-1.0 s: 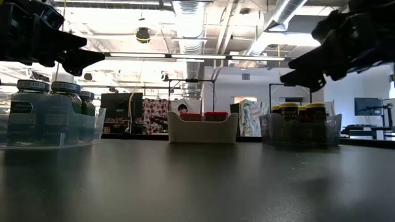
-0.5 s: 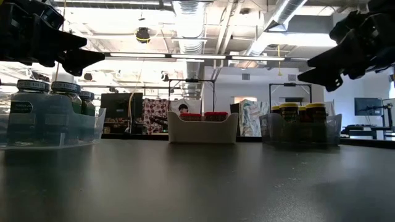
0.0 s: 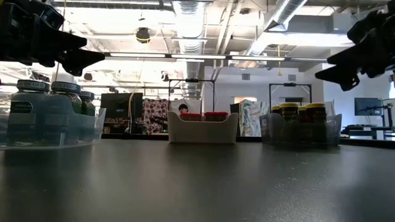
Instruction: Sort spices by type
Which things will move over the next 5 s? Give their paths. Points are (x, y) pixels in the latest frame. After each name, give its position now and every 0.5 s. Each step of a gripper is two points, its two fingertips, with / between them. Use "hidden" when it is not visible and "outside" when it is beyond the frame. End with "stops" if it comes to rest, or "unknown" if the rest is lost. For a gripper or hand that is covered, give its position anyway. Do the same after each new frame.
robot's right gripper: (323, 75)/(311, 88) (325, 82)/(314, 93) stops

